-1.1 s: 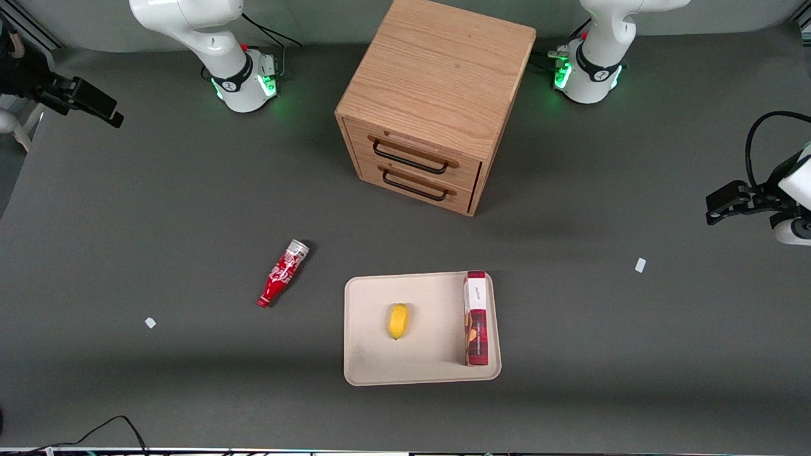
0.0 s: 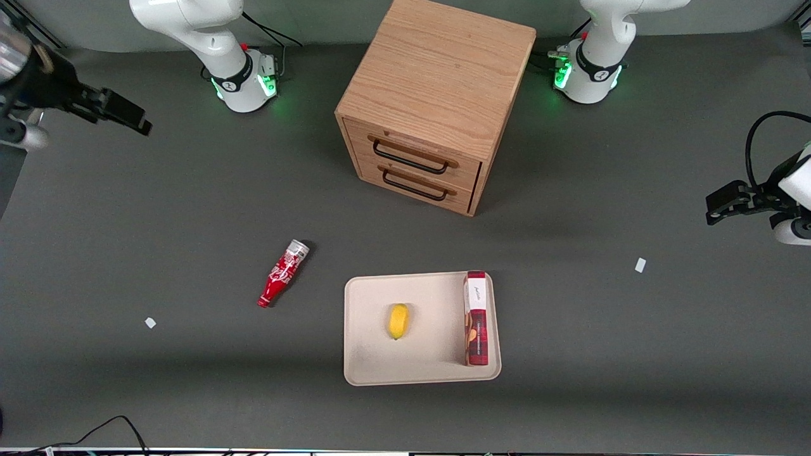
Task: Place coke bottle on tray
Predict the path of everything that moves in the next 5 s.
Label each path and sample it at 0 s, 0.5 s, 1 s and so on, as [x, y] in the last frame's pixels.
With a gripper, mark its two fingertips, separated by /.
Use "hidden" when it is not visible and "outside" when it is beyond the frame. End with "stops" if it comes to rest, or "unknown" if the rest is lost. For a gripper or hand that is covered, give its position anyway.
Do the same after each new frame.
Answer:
red coke bottle: [284, 272] [284, 272] [284, 272] [284, 271] [284, 270] [275, 267] [303, 290] [356, 319] [363, 321] [367, 322] [370, 322]
gripper: [102, 120]/[149, 131] [211, 201]/[244, 224] [259, 249]/[284, 271] [276, 259]/[297, 279] [286, 262]/[300, 273] [258, 249]/[280, 257] [300, 283]/[324, 285] [354, 309]/[373, 313] [358, 311]/[376, 316] [350, 310]/[381, 318] [349, 311]/[380, 318]

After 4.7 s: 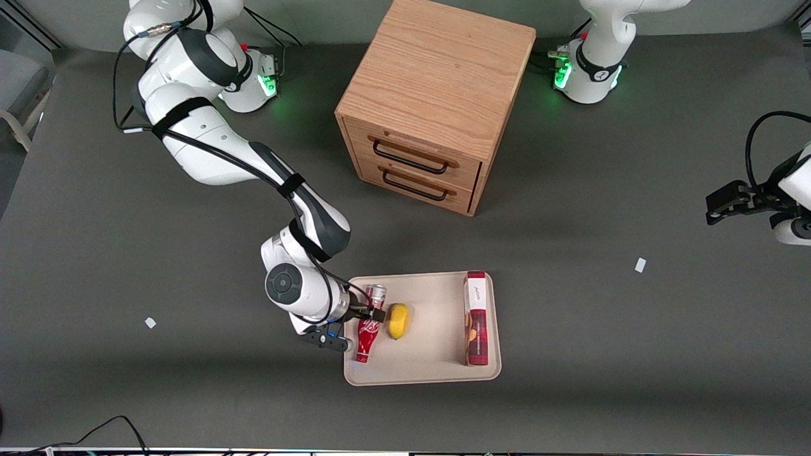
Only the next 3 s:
gripper: [349, 310]/[380, 318] [349, 315]/[380, 322] [299, 287]/[338, 296] [143, 180]/[194, 194] [71, 112]/[117, 125] [95, 109]/[139, 121] unknown

